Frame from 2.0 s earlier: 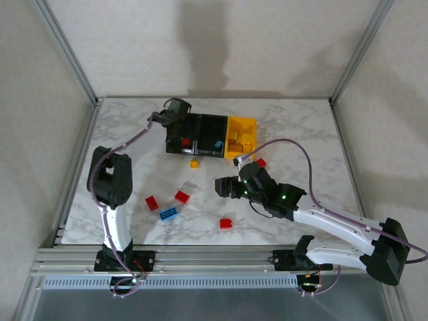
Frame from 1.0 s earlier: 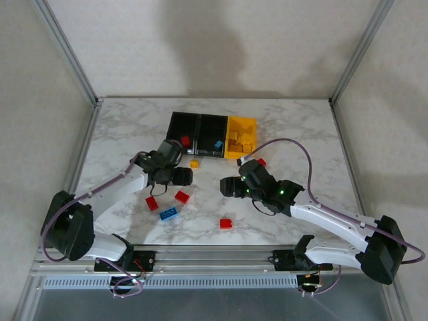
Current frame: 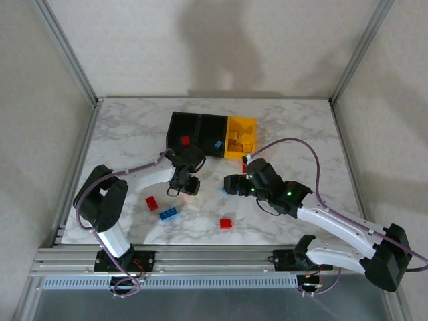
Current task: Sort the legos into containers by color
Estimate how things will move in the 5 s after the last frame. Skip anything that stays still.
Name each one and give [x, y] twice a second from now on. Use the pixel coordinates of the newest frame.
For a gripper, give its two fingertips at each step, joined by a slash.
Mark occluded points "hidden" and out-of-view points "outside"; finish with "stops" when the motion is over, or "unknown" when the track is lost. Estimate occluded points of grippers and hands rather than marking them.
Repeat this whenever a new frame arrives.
red lego brick: [186, 192] hidden hidden hidden hidden hidden hidden [181, 134] stops
robot's left gripper: [183, 187]/[193, 190] [184, 149]/[194, 149] [181, 131]/[190, 129] [180, 133]/[190, 131] [178, 133]/[191, 130] [170, 131]/[184, 127] [164, 156]/[179, 153] [176, 177]/[191, 177] [180, 178]/[194, 177] stops
robot's right gripper: [227, 181]/[244, 180] [222, 176]/[238, 175] [219, 174]/[235, 173] [220, 173]/[237, 172] [221, 173]/[237, 172] [221, 174]/[238, 173] [223, 178]/[240, 178] [232, 186]/[253, 188] [236, 190]/[257, 193] [234, 189]/[252, 191] [235, 189]/[251, 191]

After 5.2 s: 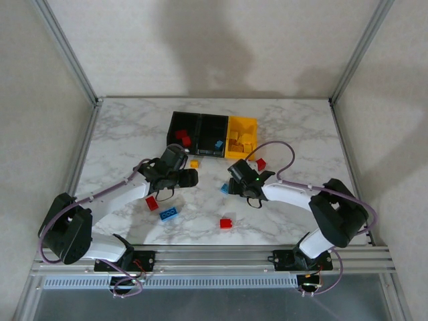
robot's left gripper: [180, 179]/[194, 178] [176, 176]/[191, 173] [173, 173]/[187, 170] [171, 173]/[186, 170] [171, 174]/[186, 170] [171, 174]/[185, 170] [171, 174]/[185, 171] [181, 180]/[195, 177] [184, 180]/[198, 178] [183, 180]/[197, 177] [181, 178]/[195, 175]
robot's right gripper: [234, 187]/[249, 189] [214, 156]/[229, 157] [205, 138]/[219, 138] [204, 133]/[218, 133] [203, 133]/[219, 134] [202, 133]/[219, 134] [205, 146]/[223, 146] [234, 171]/[252, 172] [240, 164]/[256, 165] [240, 163]/[250, 163] [240, 161]/[246, 161]

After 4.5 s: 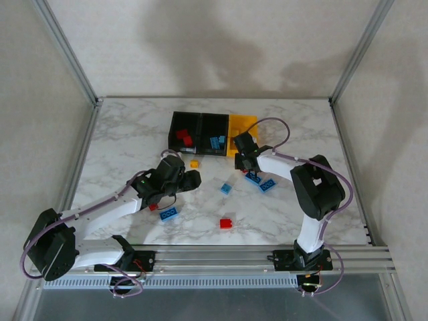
red lego brick: [245, 167] hidden hidden hidden hidden [182, 142] stops
robot's left gripper: [183, 180]/[197, 177] [181, 178]/[195, 175] [165, 175]/[177, 169] [159, 172]/[171, 165] [158, 173]/[169, 165] [157, 174]/[169, 167] [155, 176]/[168, 169] [174, 182]/[187, 176] stops
robot's right gripper: [241, 163]/[250, 163] [239, 160]/[246, 160] [209, 143]/[215, 143] [183, 132]/[189, 132] [177, 134]/[183, 134] [176, 132]/[185, 132] [189, 139]/[200, 138] [220, 173]/[236, 173] [222, 182]/[238, 185] [220, 187]/[233, 189] [221, 182]/[227, 182]

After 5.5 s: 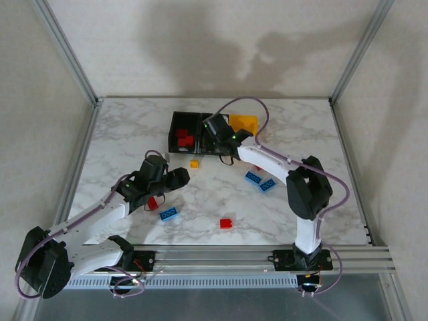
long blue lego brick: [267, 185] [267, 185] [267, 185] [267, 185] [267, 185] [267, 185] [267, 185] [268, 187] [267, 185] [253, 165] [222, 139]
robot's left gripper: [173, 180]/[186, 175] [172, 180]/[186, 175] [172, 180]/[185, 174] [171, 179]/[184, 174] [174, 178]/[187, 173] [194, 180]/[207, 177] [197, 181]/[210, 178] [197, 180]/[211, 178] [197, 180]/[211, 178] [186, 169]/[199, 165] [168, 169]/[181, 163]
robot's right gripper: [209, 143]/[215, 143] [208, 133]/[213, 133] [205, 136]/[212, 136] [204, 135]/[214, 136] [218, 148]/[234, 149] [259, 168]/[277, 176] [266, 176]/[282, 185] [266, 181]/[278, 188] [270, 181]/[275, 184] [251, 149]/[256, 152] [219, 128]/[225, 130]

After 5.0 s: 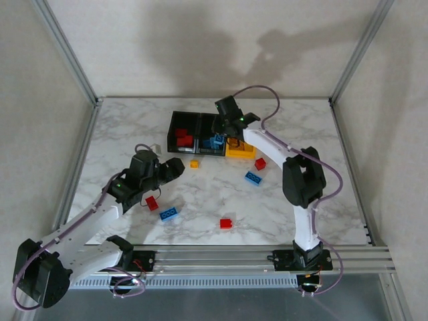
long blue lego brick: [220, 137] [210, 134] [208, 135] [207, 134] [207, 134] [207, 134] [207, 134] [207, 134] hidden hidden hidden
robot's left gripper: [168, 170]/[181, 164] [166, 174]/[179, 167] [166, 175]/[178, 168] [165, 175]/[178, 168] [164, 177]/[178, 171] [182, 167]/[197, 164] [188, 163]/[203, 162] [192, 163]/[198, 163] [207, 154]/[214, 154] [236, 136]/[242, 136] [235, 141]/[245, 142]
robot's right gripper: [218, 127]/[223, 129] [206, 123]/[212, 124] [204, 125]/[213, 127] [202, 125]/[212, 127] [207, 147]/[220, 147] [231, 170]/[245, 172] [249, 176]/[264, 181] [251, 179]/[267, 183] [257, 177]/[272, 182] [263, 183]/[277, 190] [264, 185]/[278, 192]

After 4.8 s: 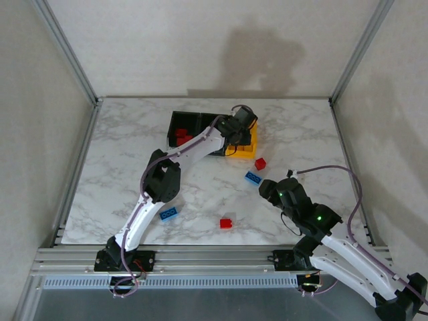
robot's left gripper: [239, 138]/[246, 138] [235, 141]/[246, 142] [212, 150]/[226, 152] [168, 192]/[190, 192] [158, 211]/[181, 203] [161, 215]/[179, 208] [167, 210]/[179, 206] [190, 172]/[203, 169] [202, 132]/[214, 129] [208, 126]/[219, 123] [207, 129]/[221, 124]
robot's right gripper: [265, 184]/[278, 192] [264, 185]/[278, 193] [254, 183]/[269, 187] [236, 184]/[250, 184] [235, 184]/[249, 183] [236, 182]/[251, 182] [238, 180]/[252, 180] [239, 179]/[254, 179] [238, 180]/[252, 182] [245, 179]/[260, 181] [248, 179]/[264, 182]

